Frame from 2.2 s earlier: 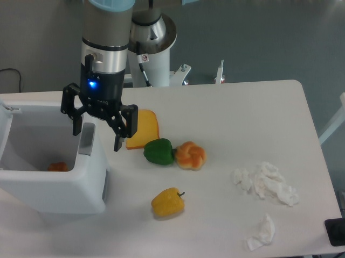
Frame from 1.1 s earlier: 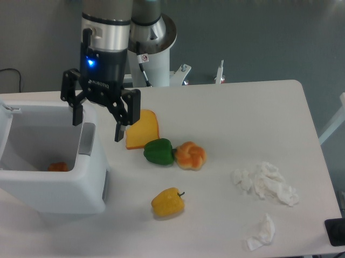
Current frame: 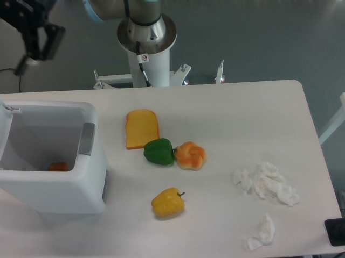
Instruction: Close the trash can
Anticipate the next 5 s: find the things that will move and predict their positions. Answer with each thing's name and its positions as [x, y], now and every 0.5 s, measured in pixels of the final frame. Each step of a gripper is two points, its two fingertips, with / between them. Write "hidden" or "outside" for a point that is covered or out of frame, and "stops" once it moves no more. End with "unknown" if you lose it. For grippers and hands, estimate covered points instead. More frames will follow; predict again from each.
white trash can lid: [0, 106] [0, 106] [0, 106] [0, 106] [0, 106] [0, 106] [0, 107] [3, 113] [8, 121] [20, 128] [26, 133]
gripper: [12, 71]/outside outside outside outside outside outside outside outside outside [13, 124]/outside [30, 131]/outside

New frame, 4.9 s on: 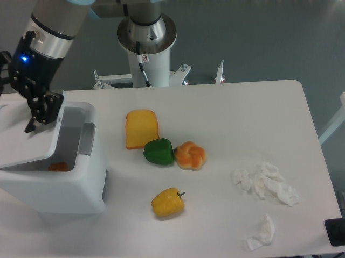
white trash can lid: [26, 132] [29, 135] [32, 136] [33, 137] stops
gripper: [26, 130]/outside [38, 134]/[4, 107] [48, 137]/[14, 111] [53, 138]/[19, 112] [60, 139]/[25, 115] [61, 140]/[26, 116] [61, 141]/[26, 116] [64, 142]/[30, 117] [65, 140]/[32, 115] [68, 137]/[34, 113] [69, 136]/[36, 112]

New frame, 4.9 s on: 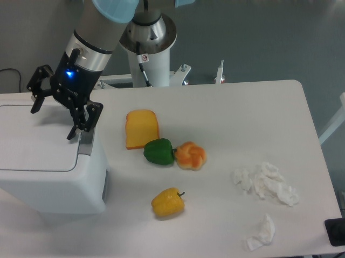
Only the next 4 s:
gripper: [69, 136]/[36, 112] [70, 137]/[37, 113] [70, 138]/[37, 113] [70, 138]/[37, 113] [70, 138]/[37, 114] [70, 138]/[37, 114] [68, 135]/[34, 109] [104, 136]/[65, 111] [173, 127]/[130, 109]

